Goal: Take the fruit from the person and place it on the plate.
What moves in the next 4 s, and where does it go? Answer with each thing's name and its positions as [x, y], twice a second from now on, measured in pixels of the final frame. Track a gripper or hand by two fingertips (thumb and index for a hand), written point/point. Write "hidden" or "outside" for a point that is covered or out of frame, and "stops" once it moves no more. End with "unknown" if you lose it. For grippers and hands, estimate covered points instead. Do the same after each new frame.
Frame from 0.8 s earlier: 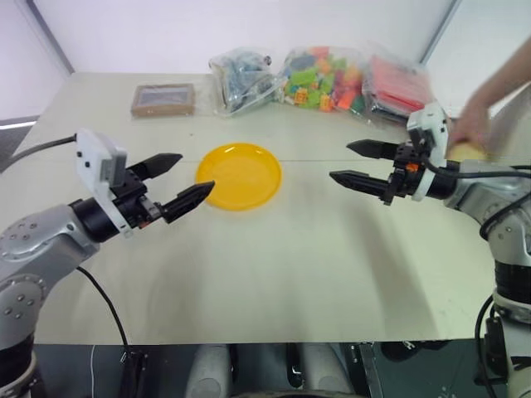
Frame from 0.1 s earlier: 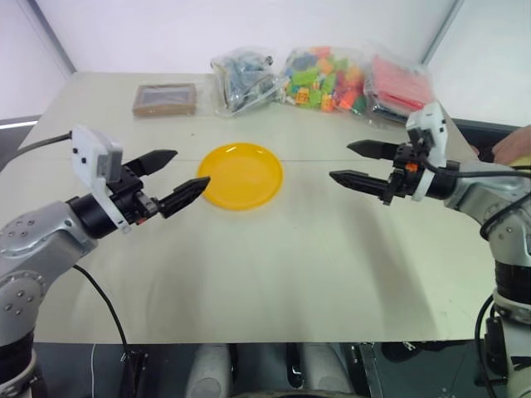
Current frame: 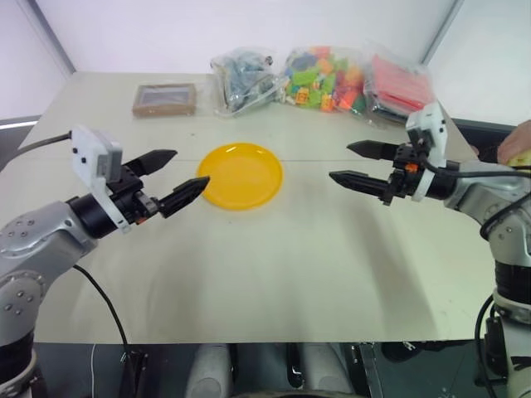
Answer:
yellow pear: [524, 166] [441, 93] [341, 11] [335, 22] [334, 19] [333, 16] [323, 26] [269, 109] [246, 157]
left gripper: [178, 152]/[210, 177] [180, 150]/[213, 175] [181, 147]/[214, 172] [189, 140]/[222, 165] [189, 129]/[224, 154] [189, 117]/[225, 144] [187, 113]/[224, 140] [163, 147]/[201, 168] [153, 164]/[190, 184]
right gripper: [346, 147]/[329, 173] [345, 148]/[328, 174] [345, 146]/[328, 173] [344, 74]/[314, 79] [343, 54]/[315, 57] [342, 34]/[317, 36] [332, 33]/[309, 36] [276, 112]/[259, 126] [251, 152]/[237, 172]
human hand: [507, 166]/[499, 162] [433, 85]/[415, 92] outside [325, 5]/[306, 16] [323, 3]/[305, 12] [321, 1]/[304, 9] [348, 11]/[330, 9] [443, 105]/[417, 105] [464, 154]/[441, 163]

